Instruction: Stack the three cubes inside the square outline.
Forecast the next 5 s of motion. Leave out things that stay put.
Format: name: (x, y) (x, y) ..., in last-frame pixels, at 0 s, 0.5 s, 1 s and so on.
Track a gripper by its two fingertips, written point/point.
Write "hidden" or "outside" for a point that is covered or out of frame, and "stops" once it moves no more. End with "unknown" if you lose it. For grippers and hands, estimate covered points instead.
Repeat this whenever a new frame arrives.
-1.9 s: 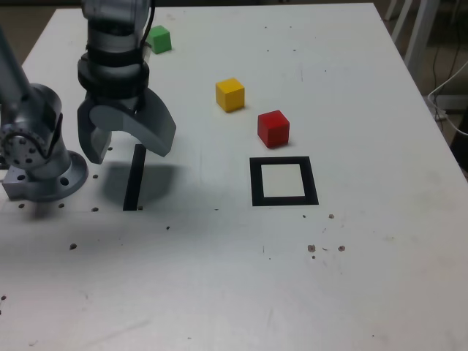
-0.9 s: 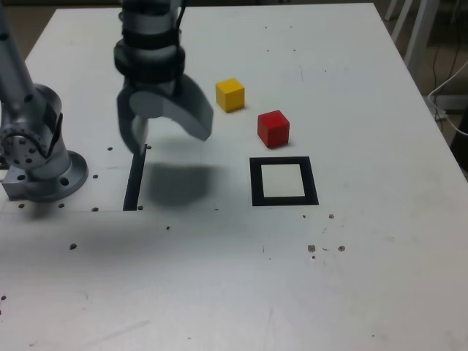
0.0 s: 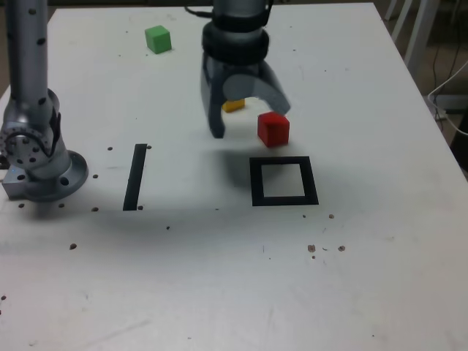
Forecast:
red cube: (273, 129) (273, 129) (273, 129) (271, 129) (270, 136) (269, 142) (268, 148) (276, 162) (282, 169) (286, 174) (284, 175)
gripper: (278, 128)/(219, 129) (295, 127)/(241, 127) (296, 143)/(250, 140) (272, 146)/(253, 144) (270, 148)/(250, 146) (272, 149)/(251, 147) (274, 170)/(252, 166) (285, 183)/(262, 179) (293, 193)/(270, 188) (313, 198)/(269, 189) (318, 184)/(257, 173)

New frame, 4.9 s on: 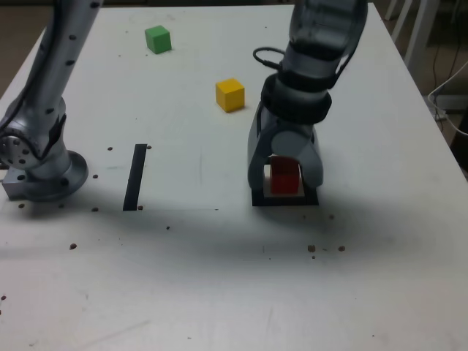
yellow cube: (230, 95) (230, 95) (230, 95) (230, 95) (231, 95) (231, 96) (234, 94) (249, 94) (270, 109) (283, 137) (285, 149)
gripper: (317, 192)/(260, 180) (290, 148)/(230, 140) (261, 110)/(208, 106) (252, 100)/(204, 96) (246, 107)/(211, 103) (231, 106)/(215, 104) (232, 107)/(216, 105) (258, 101)/(239, 98) (276, 126)/(255, 122) (292, 152)/(270, 147) (291, 162)/(270, 157)

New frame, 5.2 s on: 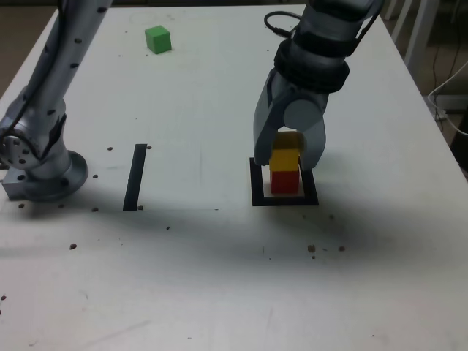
gripper: (291, 165)/(269, 160) (326, 171)/(267, 157) (322, 167)/(260, 151) (280, 97)/(221, 89) (233, 60)/(182, 55) (209, 50)/(164, 47) (192, 38)/(152, 38) (181, 46)/(143, 45) (180, 50)/(148, 50) (164, 57)/(151, 56) (167, 56)/(154, 56)

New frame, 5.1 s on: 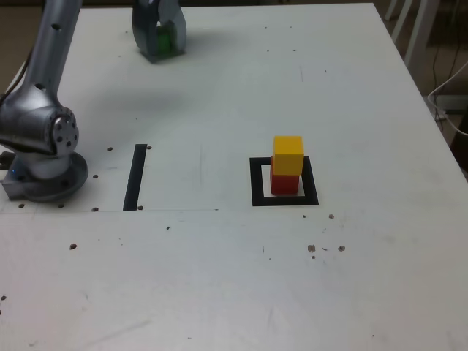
green cube: (161, 39) (174, 34) (199, 31) (233, 49) (254, 73) (269, 94) (282, 113) (286, 124) (290, 131) stops
gripper: (167, 56)/(154, 56) (181, 51)/(167, 50) (206, 50)/(190, 47) (241, 71)/(222, 67) (270, 98)/(248, 95) (290, 124)/(267, 121) (289, 138)/(267, 134) (293, 149)/(271, 145) (299, 154)/(275, 150) (331, 160)/(269, 147) (322, 127)/(254, 116)

